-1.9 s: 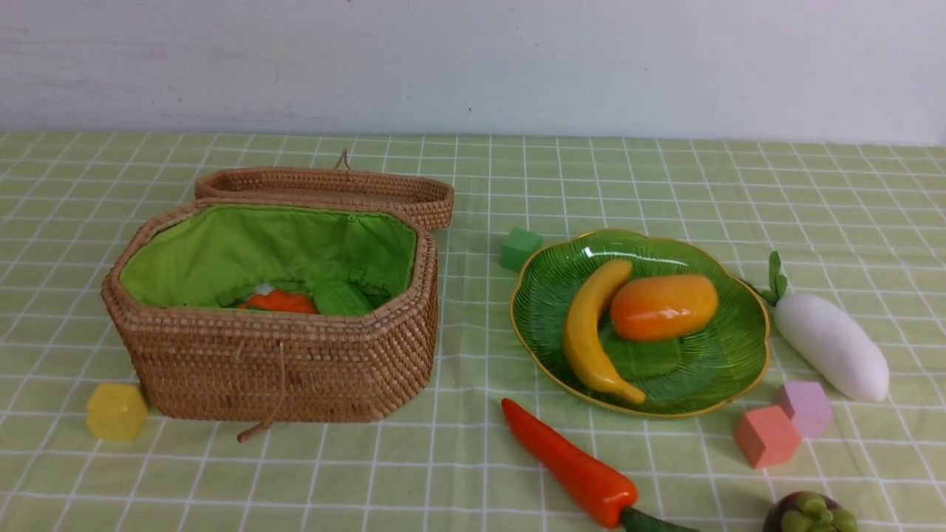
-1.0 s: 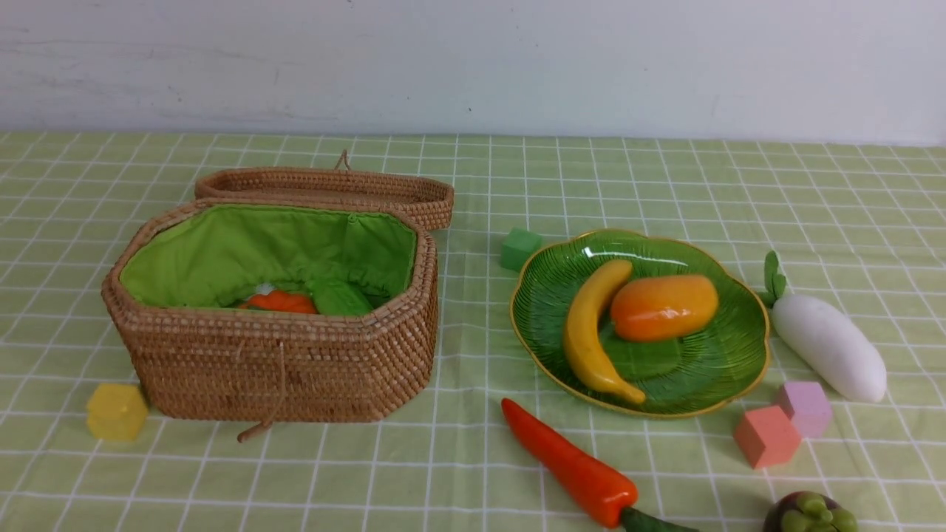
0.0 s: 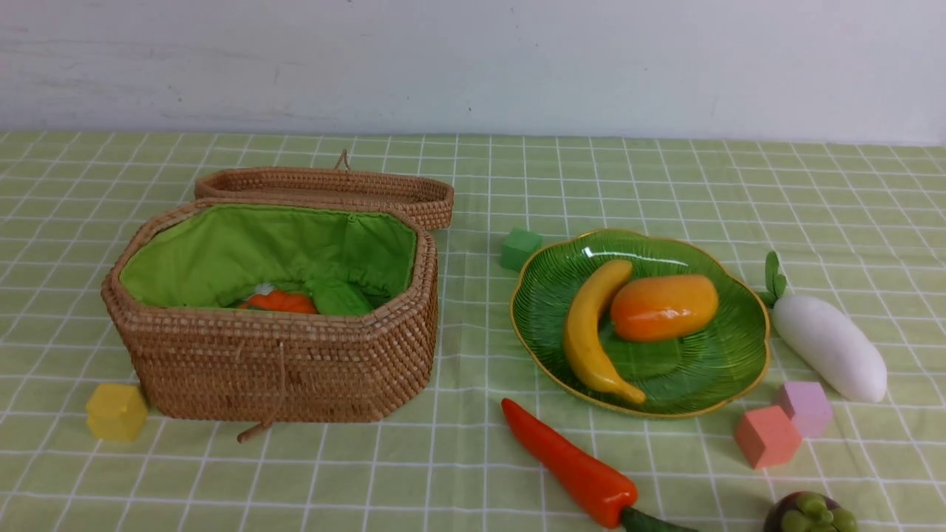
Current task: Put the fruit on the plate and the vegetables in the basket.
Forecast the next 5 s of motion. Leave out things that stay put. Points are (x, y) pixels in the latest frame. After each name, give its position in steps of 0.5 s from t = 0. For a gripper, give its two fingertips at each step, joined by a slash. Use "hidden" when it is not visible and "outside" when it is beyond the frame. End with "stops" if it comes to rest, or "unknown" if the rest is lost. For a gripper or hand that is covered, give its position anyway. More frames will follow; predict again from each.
white radish with green leaves: (826, 341) (826, 341) (826, 341) (826, 341) (826, 341) (825, 346) (831, 86) (493, 164) (290, 218) (295, 258) (297, 282)
robot's right gripper: outside outside outside (877, 236)/(922, 237) (797, 318)/(862, 302) (787, 369)/(832, 359) (763, 79)/(823, 80) (262, 145)/(316, 115) (255, 232)/(313, 195) (363, 230)/(424, 176) (533, 426)/(574, 371)

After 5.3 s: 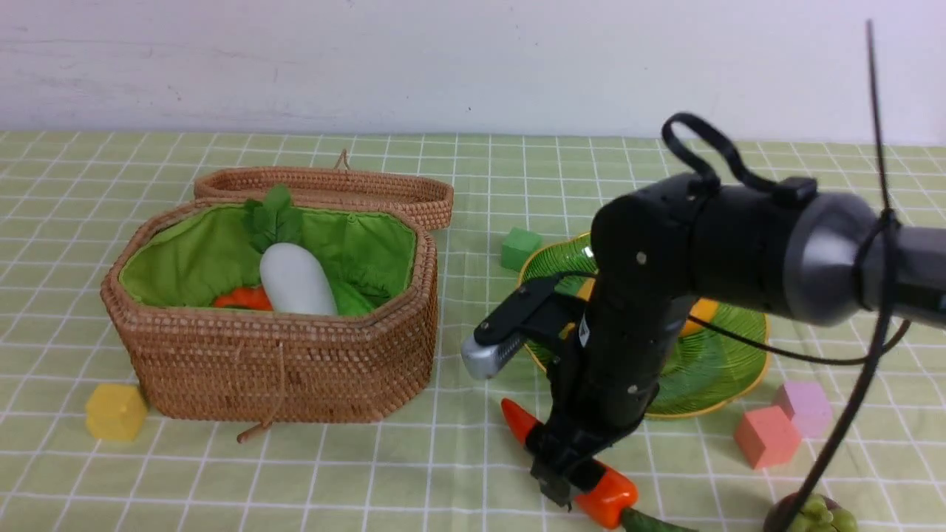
orange carrot with green leaves: (582, 474) (579, 479) (371, 263) (308, 144) (299, 210) (289, 231) stops
dark purple mangosteen: (809, 522) (809, 522) (809, 522) (809, 522) (809, 522) (809, 522) (809, 522) (801, 496) (764, 366) (731, 269) (712, 301)
robot's right gripper: (551, 493)/(588, 437) (557, 516)/(578, 478) (348, 299)/(370, 269) (289, 171)/(317, 147) (296, 232)/(343, 181) (666, 163)/(737, 115) (791, 500)/(884, 496) outside/(839, 531) (747, 489)/(827, 484) (670, 279)/(743, 276) (640, 349)/(714, 347)

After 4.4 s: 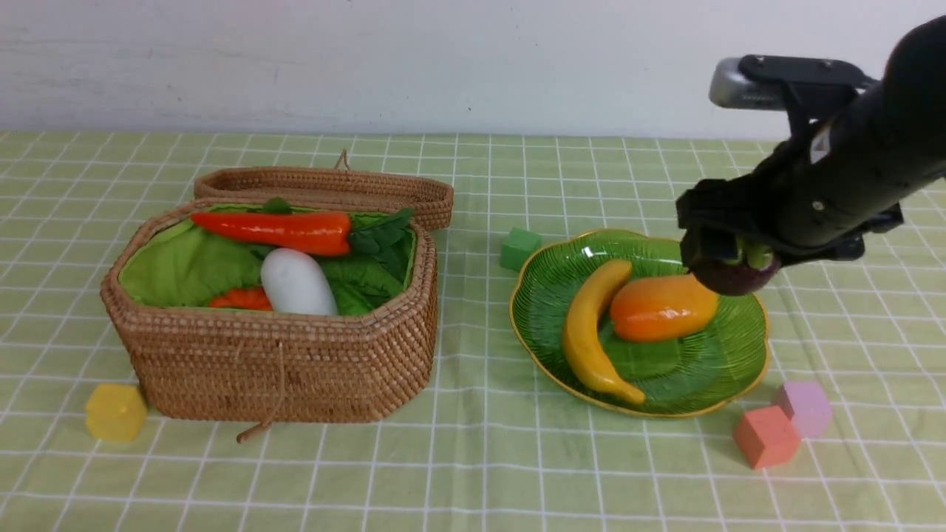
dark purple mangosteen: (735, 263) (716, 295) (697, 327) (678, 359) stops
robot's right gripper: (687, 257)/(763, 256) (644, 353)/(711, 351) (695, 306)/(769, 298) outside outside outside outside outside outside stops

